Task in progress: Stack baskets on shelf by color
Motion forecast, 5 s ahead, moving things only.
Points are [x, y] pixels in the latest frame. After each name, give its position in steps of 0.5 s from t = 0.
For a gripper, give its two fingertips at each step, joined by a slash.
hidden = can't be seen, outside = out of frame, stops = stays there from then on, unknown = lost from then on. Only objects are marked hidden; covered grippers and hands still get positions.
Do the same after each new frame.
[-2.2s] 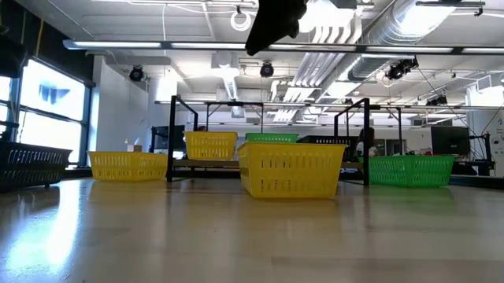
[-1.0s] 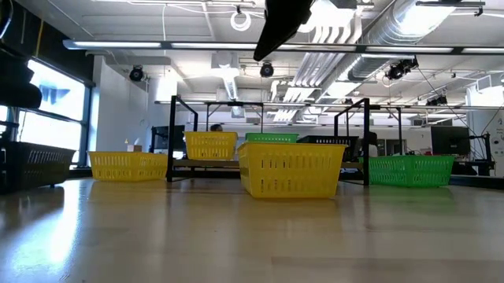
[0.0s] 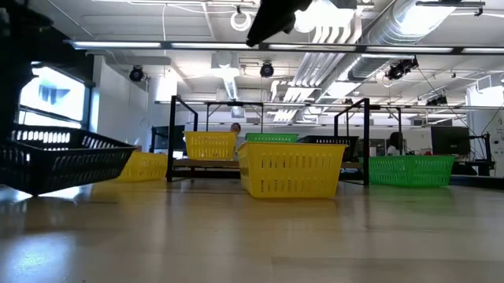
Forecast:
black plastic basket: [60, 160] [102, 121] [132, 88] [142, 79] [150, 82] [158, 82] [167, 81] [175, 82] [186, 91] [220, 111] [250, 92]
robot's left gripper: [10, 139]/[11, 139] [73, 103]/[74, 103] [102, 77]/[102, 77] [112, 70]/[112, 70] [118, 71]/[118, 71] [126, 79]/[127, 79] [140, 74]/[141, 73] [151, 68]/[152, 68] [150, 70]/[155, 67] [146, 73]/[161, 65] [155, 56]/[165, 48]
robot's right gripper: [250, 40]/[250, 43] [236, 1]/[236, 8] outside outside outside [170, 37]/[171, 41] [174, 70]/[177, 72] [182, 79]/[186, 81] [195, 89]/[195, 89] [226, 107]/[226, 107] [264, 81]/[264, 81]

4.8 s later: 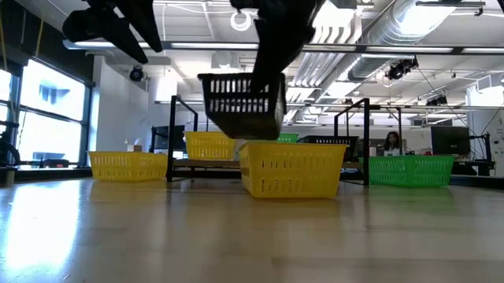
black plastic basket: [243, 105] [261, 73] [267, 50] [283, 45] [303, 79] [316, 111] [322, 126] [321, 132] [321, 133] [324, 136] [325, 137]
robot's left gripper: [150, 65]/[162, 57] [160, 44]/[169, 35] [164, 37]/[173, 26] [163, 37]/[171, 26] [166, 41]/[175, 31] [169, 46]/[179, 38] stops
robot's right gripper: [253, 92]/[253, 92] [271, 60]/[271, 60] [274, 40]/[274, 40] [293, 29]/[293, 29] [314, 74]/[314, 74] [333, 106]/[333, 106] [337, 119]/[337, 119] [334, 127]/[334, 127] [334, 127]/[334, 127] [336, 123]/[333, 122] [332, 117]/[330, 116]

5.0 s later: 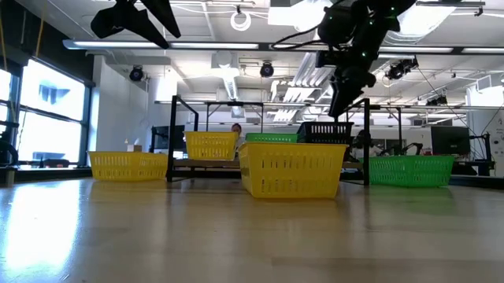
black plastic basket: [325, 137] [326, 141] [328, 147] stops
robot's right gripper: [332, 117]/[330, 116] [335, 125]/[334, 124] [331, 122]/[330, 121] [345, 98]/[343, 99] [395, 57]/[389, 66] outside outside outside outside outside outside

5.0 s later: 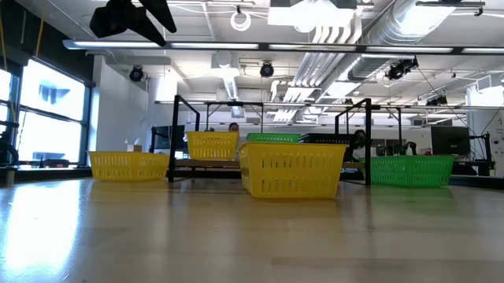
green plastic basket: hidden hidden [452, 63] [347, 61] [294, 70] [281, 89] [277, 110] [275, 128] [274, 133] [272, 139] [272, 143]
robot's left gripper: [167, 47]/[175, 37] [167, 47]/[175, 37] [168, 46]/[173, 38] [166, 52]/[171, 45] [170, 64]/[178, 59] [170, 71]/[179, 66] [168, 74]/[178, 69] [168, 74]/[178, 70] [168, 75]/[178, 69] [168, 75]/[178, 69] [153, 81]/[162, 77]
robot's right gripper: outside outside outside [337, 33]/[337, 33] [291, 71]/[291, 71] [281, 90]/[281, 90] [278, 116]/[278, 116] [280, 128]/[280, 128] [280, 128]/[280, 128] [277, 128]/[276, 126] [278, 111]/[278, 110]

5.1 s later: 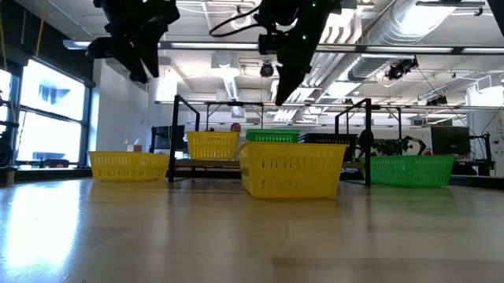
yellow plastic basket: [128, 166] [128, 166] [128, 166] [128, 166] [128, 166] [128, 166] [128, 166] [128, 166] [128, 144] [127, 116] [130, 84]
robot's left gripper: [147, 83]/[156, 79] [121, 85]/[125, 83] [106, 108]/[100, 112] [118, 123]/[112, 129] [129, 125]/[122, 130] [125, 141]/[115, 145] [121, 155]/[112, 159] [116, 164]/[112, 166] [112, 158]/[111, 159] [107, 133]/[107, 133] [130, 85]/[130, 85]
robot's right gripper: [277, 105]/[278, 105] [278, 81]/[281, 82] [278, 74]/[282, 77] [280, 76]/[283, 78] [280, 76]/[283, 78] [278, 75]/[281, 77] [278, 75]/[281, 77] [278, 75]/[281, 77] [278, 76]/[281, 77] [278, 75]/[281, 77] [276, 72]/[281, 75]

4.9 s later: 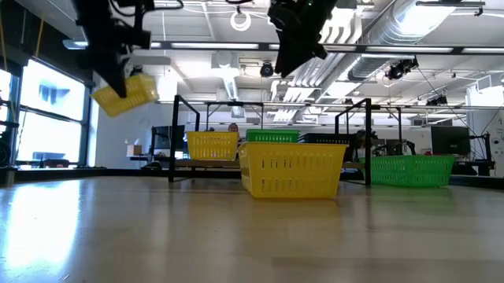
yellow plastic basket: [126, 94] [148, 44] [177, 24] [202, 39] [212, 74] [211, 98] [210, 113] [210, 120] [210, 121] [210, 123] [210, 132]
robot's left gripper: [124, 95]/[124, 95] [150, 43]/[150, 43] [180, 21]/[180, 21] [204, 39]/[204, 39] [213, 74]/[213, 74] [213, 97]/[213, 97] [210, 112]/[210, 112] [212, 119]/[212, 119] [213, 120]/[213, 120] [211, 120]/[211, 120] [209, 118]/[209, 120]
robot's right gripper: [276, 73]/[281, 76] [278, 70]/[284, 73] [289, 69]/[296, 72] [295, 70]/[303, 72] [299, 72]/[306, 74] [323, 83]/[330, 83] stops

